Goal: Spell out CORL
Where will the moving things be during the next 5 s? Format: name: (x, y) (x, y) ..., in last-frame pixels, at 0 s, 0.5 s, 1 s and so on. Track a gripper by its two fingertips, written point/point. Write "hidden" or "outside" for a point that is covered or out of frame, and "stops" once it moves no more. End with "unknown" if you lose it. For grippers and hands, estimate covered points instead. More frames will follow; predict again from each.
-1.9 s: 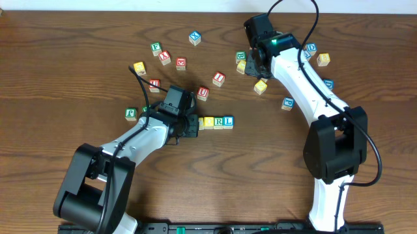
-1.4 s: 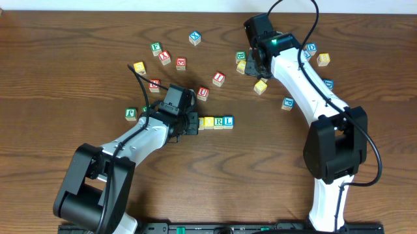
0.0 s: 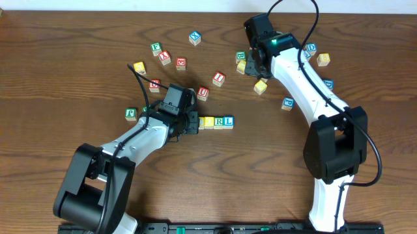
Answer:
robot's left gripper: (192, 122)/(193, 122) (185, 119)/(186, 119) (145, 111)/(146, 111) (144, 114)/(146, 114) stops
robot's right gripper: (263, 69)/(264, 70) (263, 70)/(263, 70) (238, 74)/(238, 74) (214, 88)/(214, 88) (210, 95)/(210, 95) (205, 102)/(205, 102) (210, 108)/(210, 108) (209, 111)/(209, 111) (210, 113)/(210, 113) stops

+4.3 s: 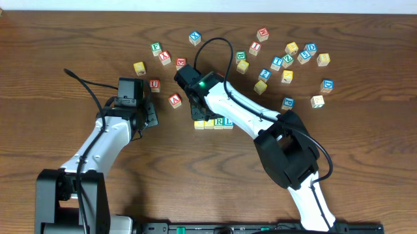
robot's left gripper: (144, 117)/(146, 117) (144, 117)/(146, 117) (144, 117)/(146, 117) (144, 115)/(145, 115) (148, 102)/(149, 102) (132, 93)/(155, 93) (129, 93)/(158, 93) (129, 94)/(158, 94) (130, 105)/(162, 109) (116, 123)/(148, 125) (118, 132)/(148, 134)
robot's right gripper: (210, 114)/(210, 114) (210, 114)/(210, 114) (210, 115)/(210, 115) (211, 102)/(211, 102) (251, 57)/(252, 57) (259, 46)/(278, 46) (251, 45)/(287, 47) stops

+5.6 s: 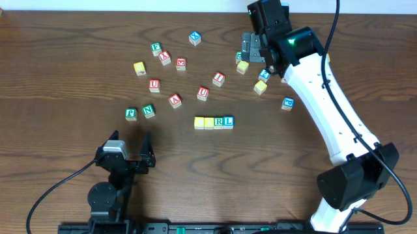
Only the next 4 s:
robot's right gripper: (251, 45)/(287, 47) (244, 9)/(281, 15) (292, 88)/(328, 92) (297, 132)/(332, 131) (306, 131)/(343, 132) stops

